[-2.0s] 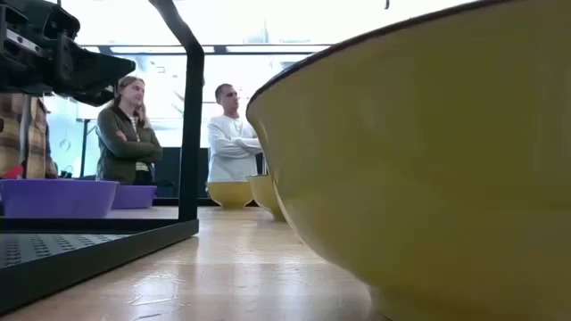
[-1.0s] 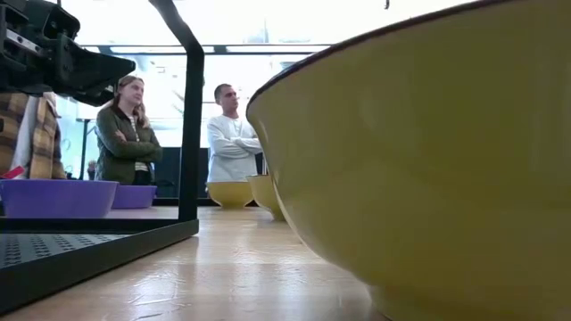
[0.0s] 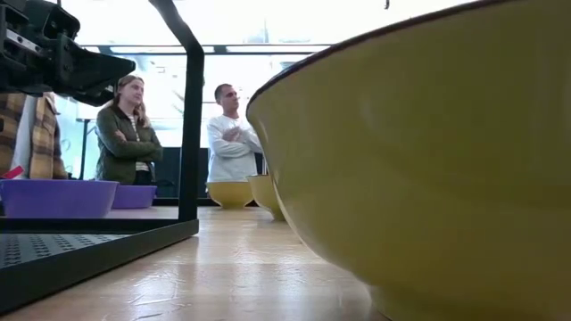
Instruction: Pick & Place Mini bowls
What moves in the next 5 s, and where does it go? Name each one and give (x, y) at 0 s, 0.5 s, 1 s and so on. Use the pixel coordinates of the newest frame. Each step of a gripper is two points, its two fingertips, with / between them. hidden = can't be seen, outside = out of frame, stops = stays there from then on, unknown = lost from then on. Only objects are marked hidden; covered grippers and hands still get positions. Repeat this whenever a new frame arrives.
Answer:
robot's left gripper: (130, 75)/(130, 75) (130, 75)/(130, 75) (130, 75)/(130, 75) (133, 76)/(133, 76) (138, 51)/(138, 51) (150, 62)/(150, 62) (168, 59)/(168, 59) (185, 40)/(185, 40) (190, 77)/(190, 77) (192, 118)/(195, 118) (187, 149)/(199, 147)
robot's right gripper: (458, 66)/(458, 66) (458, 66)/(458, 66) (458, 63)/(458, 63) (462, 30)/(461, 30) (444, 42)/(444, 42) (434, 63)/(434, 63) stops

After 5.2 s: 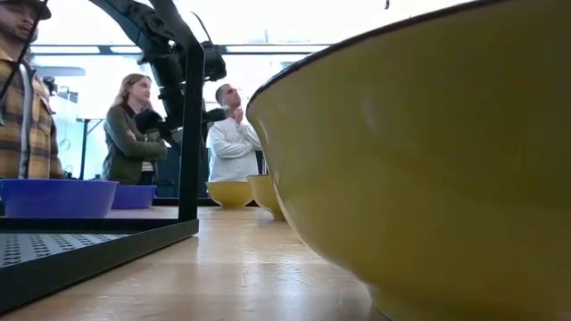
small yellow bowl: (231, 194) (231, 194) (231, 194) (230, 194) (229, 193) (232, 194) (231, 190) (215, 170) (192, 140) (168, 109) (134, 85)
robot's left gripper: (188, 156)/(201, 154) (192, 167)/(205, 165) (196, 181)/(209, 179) (198, 186)/(211, 184) (200, 189)/(208, 188) (207, 185)/(208, 185) (207, 182)/(208, 182) (204, 163)/(204, 163) (179, 128)/(179, 128) (152, 103)/(152, 103) (127, 94)/(127, 94)

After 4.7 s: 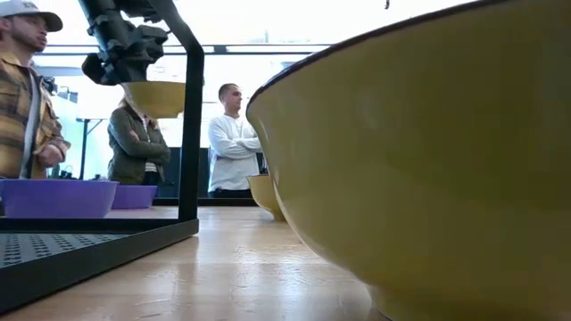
small yellow bowl: (159, 97) (117, 77) (65, 49) (26, 21) (2, 16) hidden hidden hidden hidden hidden hidden
robot's left gripper: (142, 99)/(142, 99) (117, 88)/(117, 88) (83, 72)/(83, 72) (47, 42)/(47, 42) outside outside outside outside outside outside outside

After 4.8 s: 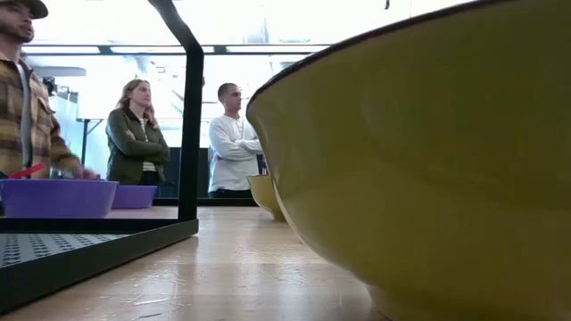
robot's left gripper: outside outside outside outside outside outside (5, 97)/(9, 89) (39, 135)/(51, 134) (38, 148)/(51, 149) (46, 152)/(60, 152) (54, 156)/(68, 157)
robot's right gripper: (433, 64)/(433, 64) (433, 64)/(433, 64) (433, 64)/(433, 64) (433, 64)/(433, 64) (433, 64)/(433, 64) (433, 64)/(433, 64) (433, 64)/(433, 64) (434, 62)/(434, 62) (435, 59)/(435, 59) (426, 29)/(426, 29) (412, 29)/(412, 29)

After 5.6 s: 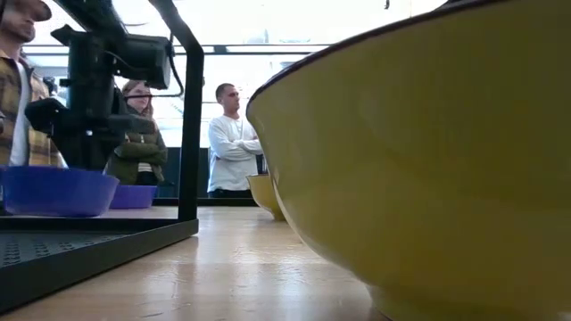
purple plastic bowl: (57, 192) (54, 194) (52, 197) (49, 200) (70, 193) (90, 187) (111, 180) (79, 128) (50, 84) (31, 78) (7, 113)
robot's left gripper: (82, 179)/(92, 180) (85, 177)/(94, 177) (90, 176)/(95, 176) (90, 176)/(93, 177) (89, 187)/(91, 188) (85, 192)/(86, 192) (105, 165)/(105, 165) (93, 123)/(93, 123) (71, 103)/(71, 103) (40, 118)/(40, 118) outside

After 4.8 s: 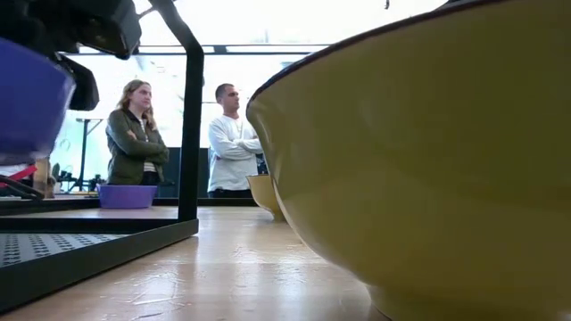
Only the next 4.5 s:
purple plastic bowl: (11, 103) (2, 128) hidden hidden hidden hidden hidden hidden hidden hidden
robot's left gripper: outside outside outside outside outside outside (52, 59)/(45, 40) (175, 42)/(182, 34) (182, 70)/(189, 67) (179, 65)/(186, 63)
robot's right gripper: (412, 29)/(412, 29) (412, 28)/(412, 29) (412, 28)/(412, 29) (412, 28)/(412, 28) (412, 28)/(412, 28) (412, 28)/(412, 28) (404, 8)/(404, 8) (372, 43)/(372, 43) (340, 101)/(340, 101) (328, 136)/(328, 137)

